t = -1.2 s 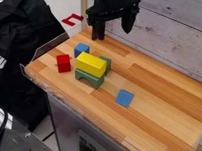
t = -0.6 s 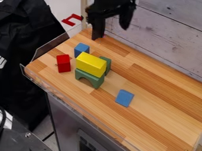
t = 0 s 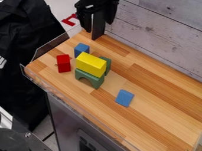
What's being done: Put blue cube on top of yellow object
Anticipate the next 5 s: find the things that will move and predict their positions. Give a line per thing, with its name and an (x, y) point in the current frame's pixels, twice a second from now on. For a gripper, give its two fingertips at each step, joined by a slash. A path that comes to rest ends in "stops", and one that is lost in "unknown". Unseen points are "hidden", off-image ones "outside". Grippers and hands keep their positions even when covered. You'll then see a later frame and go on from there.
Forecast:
blue cube: (82, 51) (82, 51) (82, 51) (82, 51) (82, 51) (81, 51) (80, 51) hidden (90, 17) (86, 42) (88, 52)
black robot gripper: (87, 32)/(110, 24) (84, 35)/(102, 26) (80, 43)/(95, 34) (79, 53)/(93, 44) (79, 59)/(93, 51) (78, 61)/(91, 54) (79, 51)/(90, 45) (83, 32)/(94, 24) (87, 31)/(99, 23) (83, 55)/(97, 46) (85, 66)/(98, 57)

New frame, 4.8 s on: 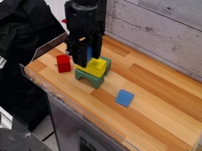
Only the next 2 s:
blue cube: (86, 53) (93, 51) (95, 49) (95, 51) (94, 53)
black robot gripper: (82, 67)/(95, 58) (89, 64)/(103, 56) (92, 62)/(105, 55) (90, 66)/(105, 57) (88, 69)/(105, 59)

